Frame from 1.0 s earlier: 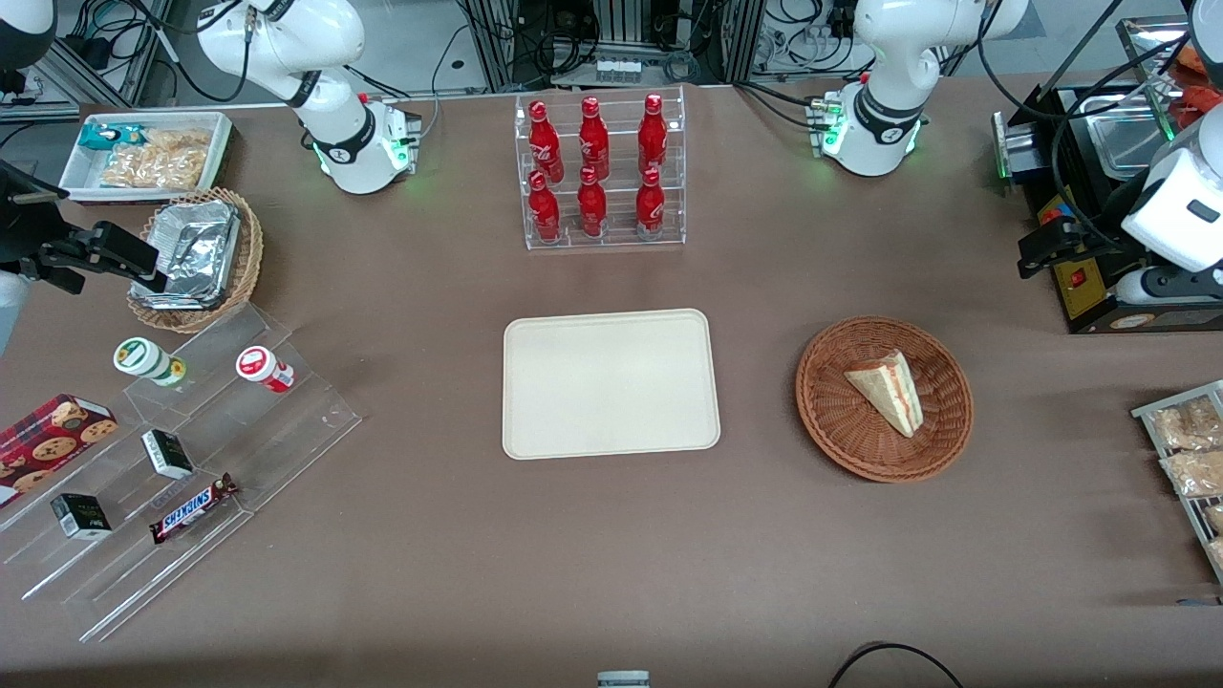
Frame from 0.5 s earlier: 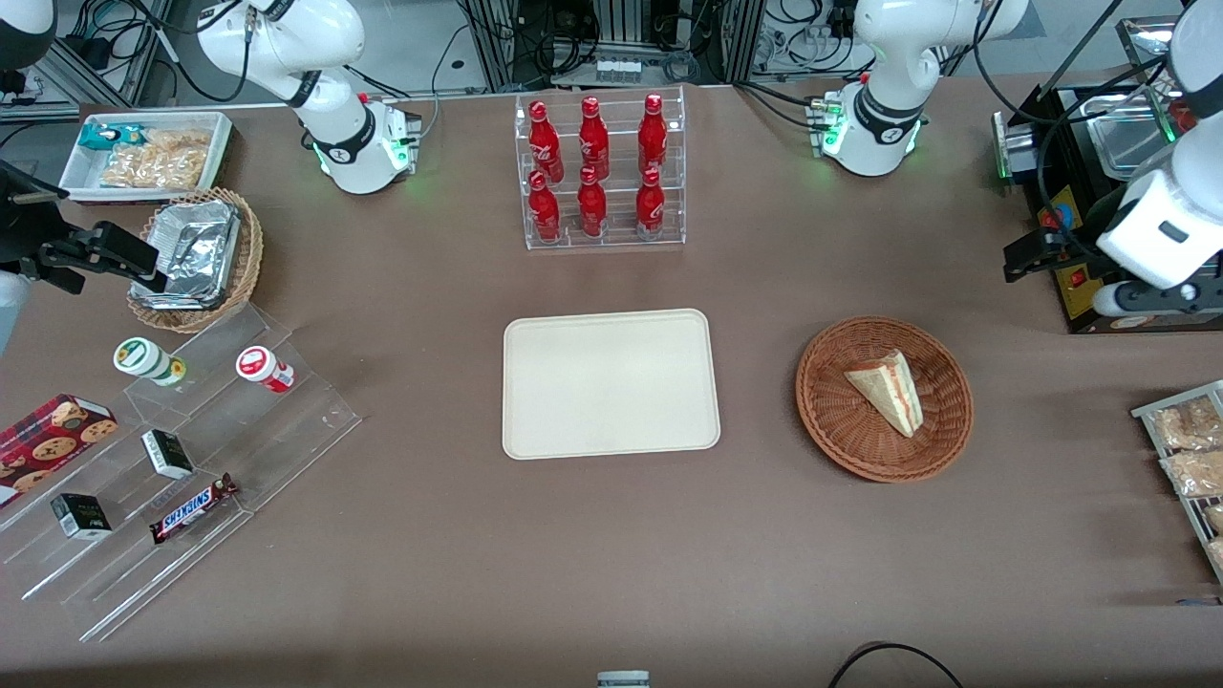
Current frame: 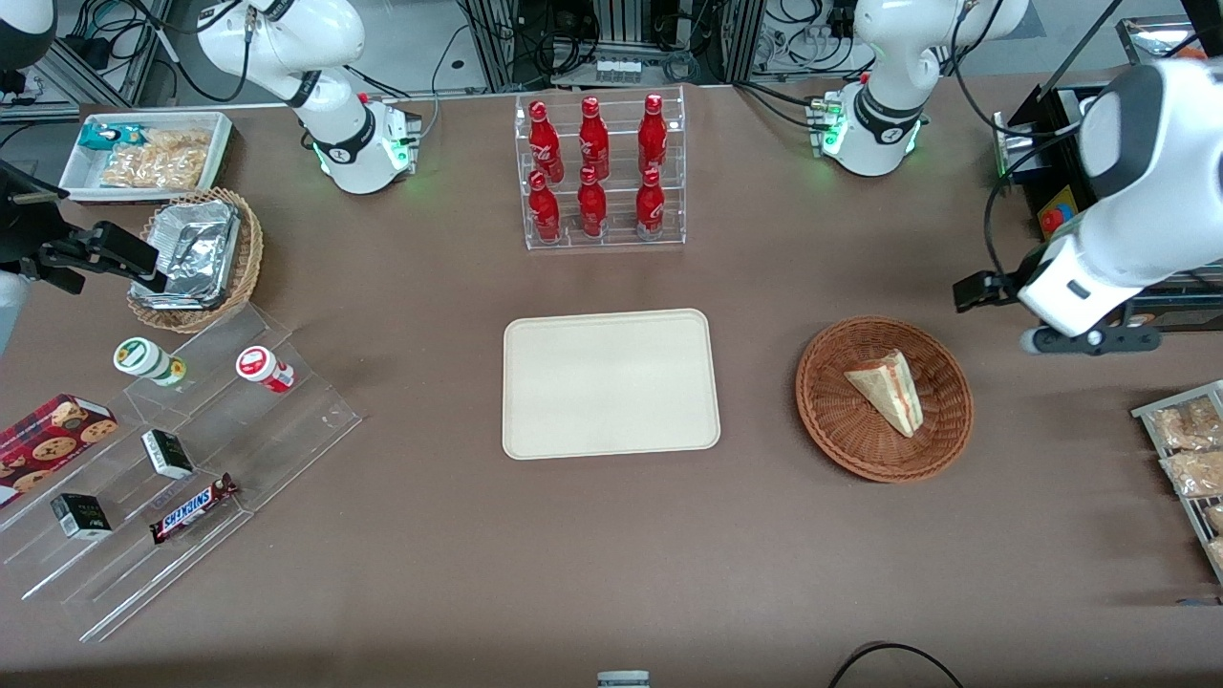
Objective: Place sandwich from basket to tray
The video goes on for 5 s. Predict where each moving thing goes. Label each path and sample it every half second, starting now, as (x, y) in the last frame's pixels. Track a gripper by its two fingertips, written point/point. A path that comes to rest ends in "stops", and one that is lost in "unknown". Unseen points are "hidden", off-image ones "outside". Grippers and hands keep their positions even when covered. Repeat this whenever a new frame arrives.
triangular sandwich: (887, 392) (887, 392) (887, 392) (887, 392) (887, 392) (887, 392) (887, 392) (864, 386) (805, 379) (740, 382) (674, 384)
gripper: (962, 305)/(1030, 303) (926, 339)/(985, 332) (903, 358)/(950, 332) (890, 376)/(926, 340) (881, 387)/(915, 351) (875, 392)/(907, 357) (884, 388)/(894, 374) (872, 372)/(879, 367) (796, 356)/(804, 352) (732, 357)/(740, 355) (670, 349)/(678, 347)

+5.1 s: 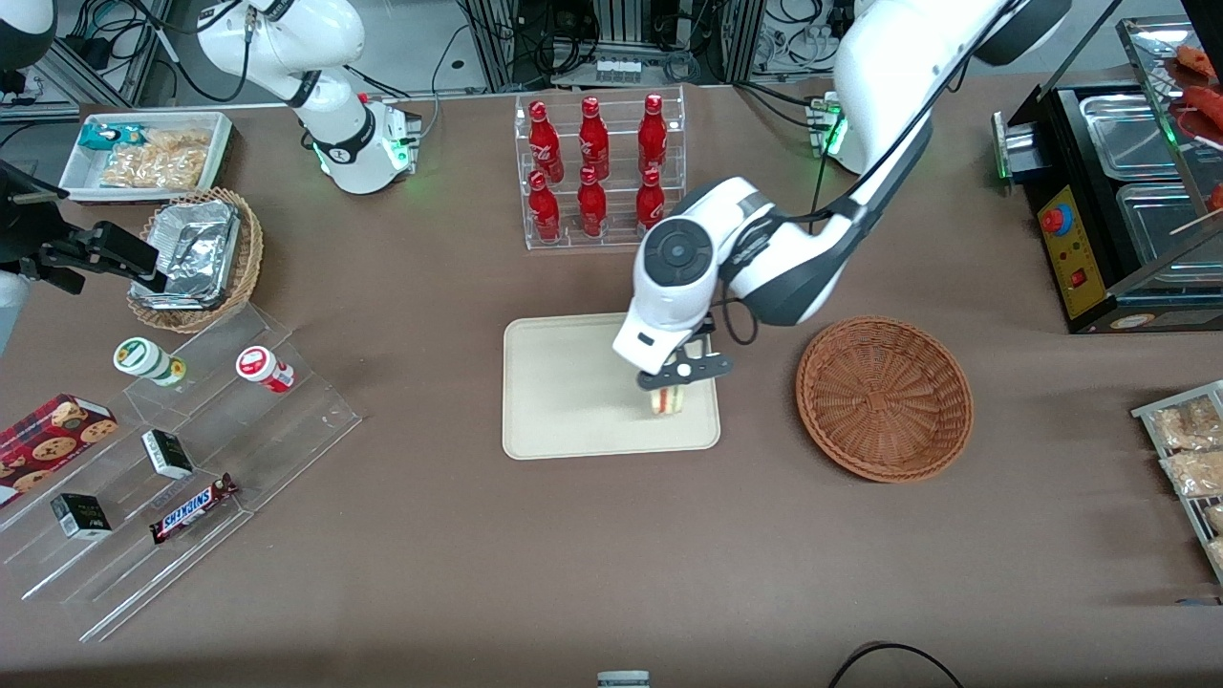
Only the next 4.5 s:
triangular sandwich: (665, 384) (623, 382) (613, 382) stops
gripper: (661, 349)/(670, 347) (620, 348)/(627, 346) (612, 358)/(619, 356) (607, 362)/(619, 359) (587, 372)/(636, 360) (638, 366)/(695, 347) (758, 375)/(818, 351) (846, 339)/(913, 324) (905, 302)/(977, 296) (974, 273)/(1050, 273)

